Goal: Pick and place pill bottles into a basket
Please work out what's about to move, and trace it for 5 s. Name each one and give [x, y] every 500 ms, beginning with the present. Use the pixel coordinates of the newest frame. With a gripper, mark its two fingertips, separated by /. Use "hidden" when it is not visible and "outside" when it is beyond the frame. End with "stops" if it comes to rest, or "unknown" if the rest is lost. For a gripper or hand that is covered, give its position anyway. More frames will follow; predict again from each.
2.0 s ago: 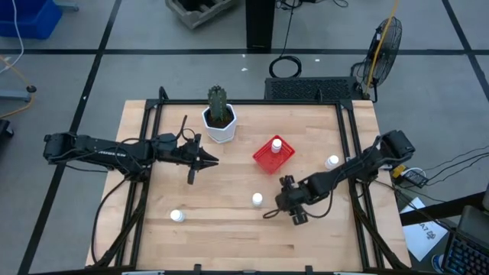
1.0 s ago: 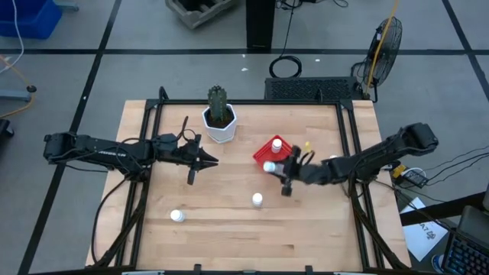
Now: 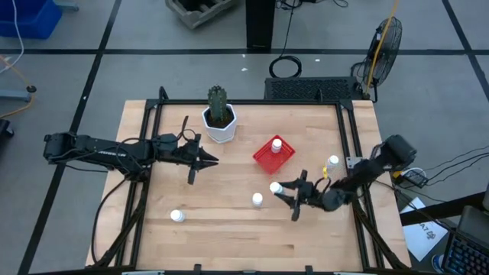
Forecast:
white pill bottle: [277, 189] [277, 194] [279, 196] [279, 197] [277, 200] [277, 200] [277, 200] [277, 200] [277, 200] [278, 198] [282, 191]
robot's right gripper: [275, 191]/[277, 184] [270, 199]/[274, 192] [277, 198]/[281, 192] [275, 202]/[281, 194] [273, 206]/[280, 195] [274, 203]/[278, 189] [277, 203]/[279, 190] [277, 203]/[279, 188] [274, 206]/[275, 193] [273, 197]/[274, 192] [281, 193]/[281, 191]

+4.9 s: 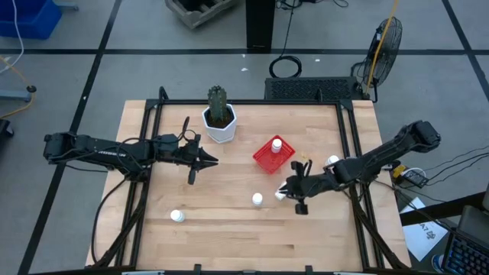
robot's right gripper: [279, 191]/[279, 190] [283, 206]/[278, 194] [279, 196]/[273, 185] [279, 198]/[274, 187] [276, 197]/[274, 188] [279, 198]/[277, 189] [286, 198]/[283, 189] [284, 194]/[282, 186] [266, 192]/[268, 185] [273, 188]/[277, 181] [271, 186]/[276, 180]

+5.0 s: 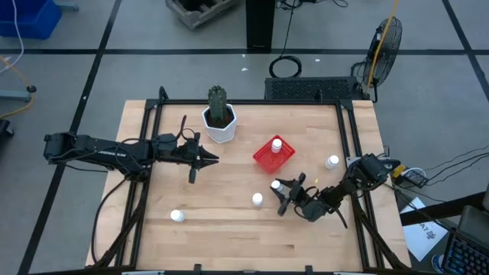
white pill bottle: [280, 187] [280, 192] [277, 198] [277, 202] [277, 202] [275, 198] [275, 194] [280, 190] [284, 196] stops
robot's right gripper: [271, 186]/[276, 180] [269, 193]/[275, 183] [270, 195]/[272, 184] [266, 208]/[270, 195] [275, 210]/[277, 198] [277, 204]/[278, 197] [271, 193]/[274, 186] [272, 190]/[276, 184] [272, 193]/[278, 185] [271, 198]/[275, 188] [282, 201]/[284, 188]

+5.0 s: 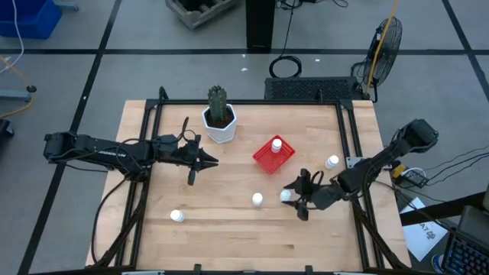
white pill bottle: [285, 196] [286, 196] [282, 181] [279, 166] [275, 154] [268, 157] [265, 158] stops
robot's right gripper: [282, 201]/[284, 188] [282, 201]/[284, 188] [282, 197]/[283, 190] [275, 179]/[277, 172] [270, 153]/[272, 147] [263, 157]/[265, 150] [259, 160]/[260, 152] [259, 158]/[260, 149] [258, 183]/[257, 173] [258, 201]/[255, 186] [255, 204]/[253, 189]

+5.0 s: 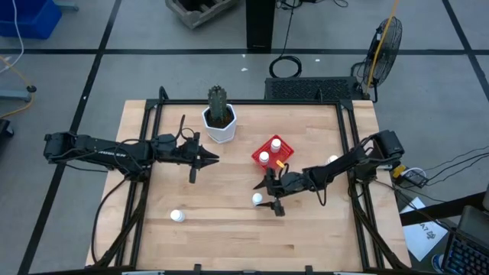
white pill bottle: [258, 200] [258, 199] [262, 187] [270, 174] [279, 161] [283, 153] stops
robot's right gripper: [255, 204]/[253, 189] [254, 203]/[252, 192] [259, 191]/[258, 183] [273, 156]/[275, 149] [279, 152]/[281, 145] [278, 153]/[281, 146] [270, 157]/[273, 147] [240, 191]/[239, 178] [209, 206]/[207, 189] [257, 183]/[263, 168] [297, 170]/[308, 161]

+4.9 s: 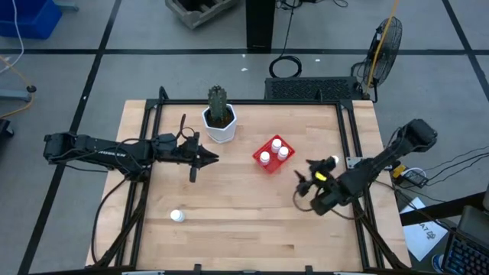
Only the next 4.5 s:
robot's right gripper: [293, 169]/[304, 160] [303, 168]/[312, 159] [309, 163]/[314, 158] [299, 166]/[302, 161] [300, 168]/[303, 164] [308, 166]/[315, 159] [321, 164]/[329, 159] [326, 165]/[333, 161] [329, 164]/[337, 160] [329, 160]/[339, 158]

